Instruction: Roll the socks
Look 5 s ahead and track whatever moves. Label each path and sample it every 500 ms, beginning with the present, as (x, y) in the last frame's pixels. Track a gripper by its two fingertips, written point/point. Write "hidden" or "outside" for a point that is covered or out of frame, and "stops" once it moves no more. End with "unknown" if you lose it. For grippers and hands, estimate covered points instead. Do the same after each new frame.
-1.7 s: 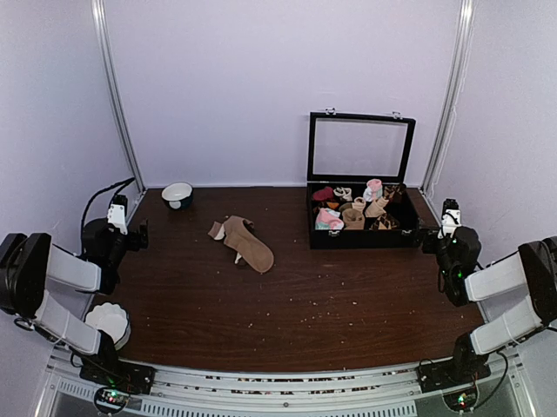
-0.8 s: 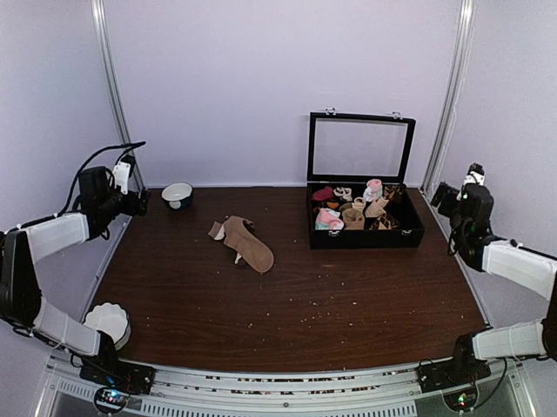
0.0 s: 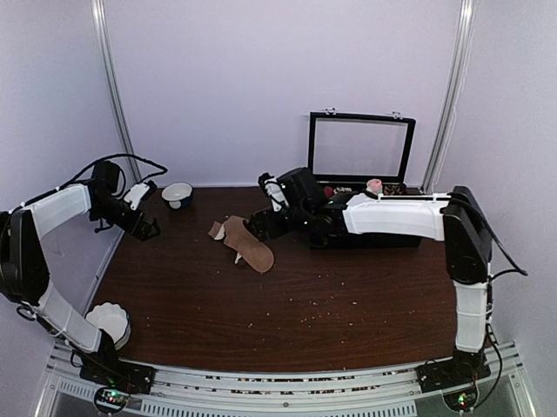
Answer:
brown sock: (248, 244) (248, 243) (247, 243) (256, 233) (265, 240) (267, 288) (229, 280) (256, 298) (275, 311) stops
robot's left gripper: (138, 220)/(159, 233) (138, 225)/(158, 239) (139, 227)/(158, 241) (139, 227)/(158, 242) (141, 228)/(159, 242) (142, 229)/(160, 242) (145, 227)/(162, 241) (145, 227)/(162, 242) (159, 231)/(174, 250) (200, 257)/(205, 282) (191, 257)/(199, 279)
robot's right gripper: (252, 224)/(279, 214) (248, 247)/(267, 241) (260, 254)/(261, 254) (251, 205)/(251, 205) (234, 223)/(235, 223) (252, 270)/(252, 270) (226, 265)/(226, 265) (265, 283)/(270, 284) (288, 255)/(299, 263) (289, 298)/(303, 276) (278, 290)/(283, 265)

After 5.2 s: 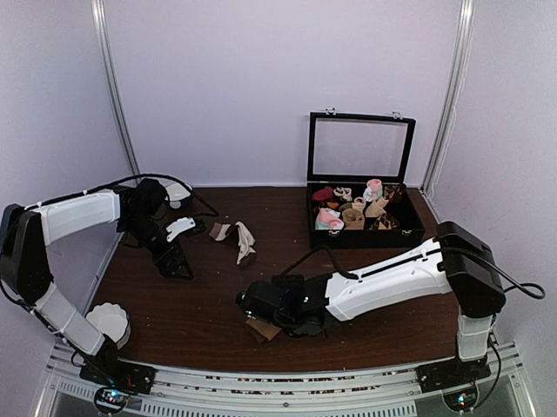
brown sock: (275, 311) (275, 311) (274, 310) (276, 285) (277, 278) (277, 278) (277, 278) (277, 276) (278, 267) (273, 276) (275, 280)
robot's left gripper: (183, 256)/(192, 277) (181, 254)/(190, 275) (179, 252)/(188, 274) (178, 251)/(187, 273) (178, 251)/(187, 273) (176, 251)/(185, 275) (162, 252)/(172, 279) (165, 247)/(174, 274) (196, 272)/(194, 301) (233, 280)/(231, 300) (252, 299)/(249, 317)
robot's right gripper: (283, 301)/(283, 277) (271, 302)/(269, 279) (261, 283)/(261, 283) (280, 236)/(300, 222) (292, 223)/(319, 212) (271, 333)/(282, 309) (264, 327)/(270, 313) (266, 324)/(267, 321) (269, 311)/(269, 310) (259, 318)/(259, 318) (271, 326)/(272, 326)

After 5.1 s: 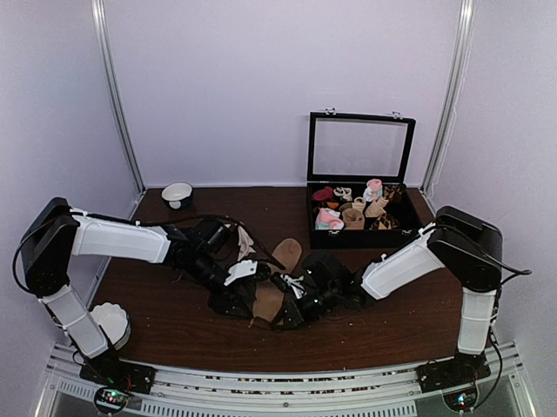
robot's left gripper: (254, 300)/(252, 317) (254, 311)/(253, 322) (252, 320)/(252, 321) (253, 317)/(253, 318) (256, 315)/(256, 316) (260, 313)/(260, 313) (261, 314)/(261, 314) stops
robot's right gripper: (272, 326)/(272, 326) (262, 321)/(262, 321) (259, 321)/(263, 321) (276, 318)/(284, 320) (270, 328)/(280, 309) (274, 351)/(274, 330) (271, 335)/(271, 317) (270, 324)/(271, 311) (274, 325)/(276, 313) (276, 336)/(277, 321) (269, 328)/(270, 314)

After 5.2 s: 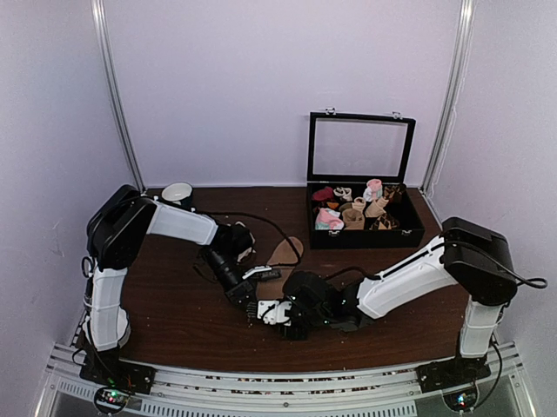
robot's left gripper: (257, 317)/(257, 317) (255, 314)/(256, 316) (248, 299)/(251, 305) (250, 286)/(252, 295) (257, 302)/(258, 310) (272, 308)/(272, 313) (273, 310)/(273, 315) (272, 311)/(272, 315) (267, 304)/(267, 316) (245, 288)/(245, 305) (261, 311)/(258, 324)
robot's right gripper: (270, 325)/(271, 313) (271, 326)/(273, 314) (271, 326)/(272, 316) (270, 326)/(272, 316) (273, 327)/(275, 318) (286, 332)/(288, 321) (278, 329)/(280, 317) (280, 321)/(281, 312) (279, 319)/(279, 318) (278, 321)/(278, 321) (275, 324)/(275, 324)

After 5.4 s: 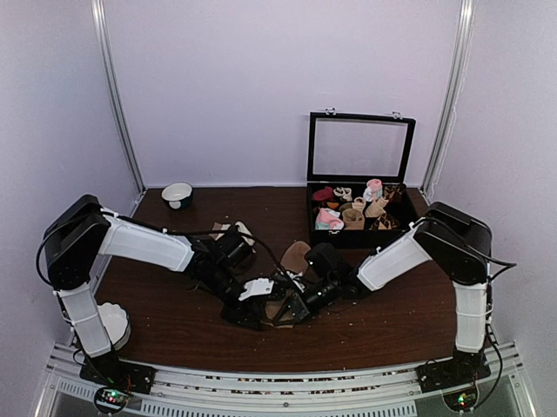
robot's left gripper: (265, 318)/(262, 329) (269, 321)/(268, 323) (272, 322)/(271, 323) (269, 323)/(269, 323) (266, 325)/(266, 325) (265, 325)/(266, 325) (265, 325)/(265, 325) (261, 317)/(263, 320) (244, 303)/(243, 314) (266, 317)/(260, 331) (269, 321)/(265, 330)
robot's right gripper: (274, 322)/(275, 322) (274, 321)/(275, 321) (286, 319)/(291, 319) (304, 321)/(322, 306) (309, 326)/(331, 296) (271, 339)/(272, 321) (277, 333)/(276, 321) (275, 324)/(275, 322) (279, 327)/(279, 326) stops

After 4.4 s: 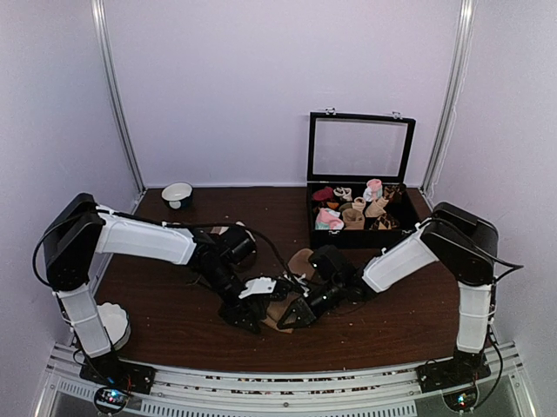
robot's left gripper: (264, 318)/(259, 332) (268, 320)/(264, 330) (272, 321)/(271, 325) (270, 326)/(270, 327) (266, 327)/(266, 328) (265, 327)/(265, 327) (265, 327)/(265, 327) (265, 326)/(265, 326) (254, 314)/(254, 320) (252, 304)/(250, 314) (268, 315)/(265, 324)
robot's right gripper: (279, 327)/(279, 326) (281, 325)/(281, 325) (281, 325)/(284, 324) (306, 326)/(312, 322) (316, 302)/(342, 276) (292, 345)/(301, 309) (274, 342)/(275, 323) (278, 335)/(278, 327) (277, 329)/(277, 327) (278, 327)/(279, 326) (281, 324)/(282, 323)

